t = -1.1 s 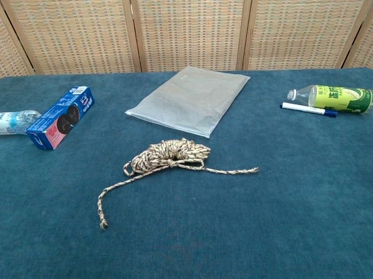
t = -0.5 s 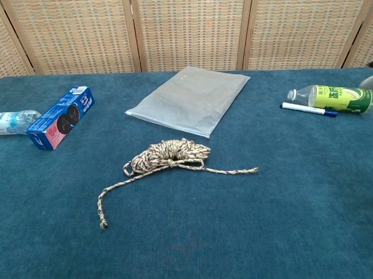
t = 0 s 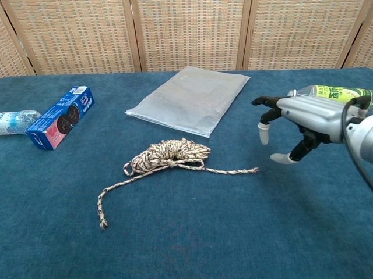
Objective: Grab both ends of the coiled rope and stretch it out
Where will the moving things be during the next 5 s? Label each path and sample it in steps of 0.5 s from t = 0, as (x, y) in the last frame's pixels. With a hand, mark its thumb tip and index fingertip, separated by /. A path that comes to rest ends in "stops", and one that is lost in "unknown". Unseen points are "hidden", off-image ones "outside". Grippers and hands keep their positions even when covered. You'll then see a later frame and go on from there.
left robot hand: outside outside outside outside outside outside (18, 174)/(52, 149) (63, 197)/(87, 182) (88, 212)/(107, 201) (103, 216)/(110, 209) (105, 217)/(111, 212)
right robot hand: (272, 157)/(265, 143) (259, 170)/(254, 160) (247, 173)/(243, 166) (243, 173)/(241, 169) (241, 174)/(240, 171) stops

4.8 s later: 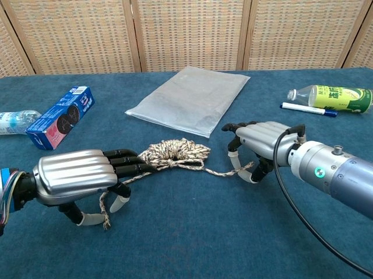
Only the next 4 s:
coiled beige speckled rope: (169, 159) (169, 159) (169, 159) (168, 157) (166, 157) (168, 153) (171, 151) (174, 154) (176, 160)
left robot hand: (104, 218)/(112, 211) (106, 217)/(110, 213) (106, 215)/(109, 212) (101, 208)/(103, 205) (43, 169)/(45, 166) (6, 146)/(6, 141) (0, 145)/(0, 139) (0, 146)/(0, 141) outside
right robot hand: (240, 173)/(238, 170) (240, 171)/(239, 168) (241, 170)/(240, 167) (241, 168)/(240, 165) (263, 155)/(262, 152) (303, 139)/(301, 136) (318, 137)/(316, 134) (331, 136)/(317, 109) (342, 134)/(312, 69)

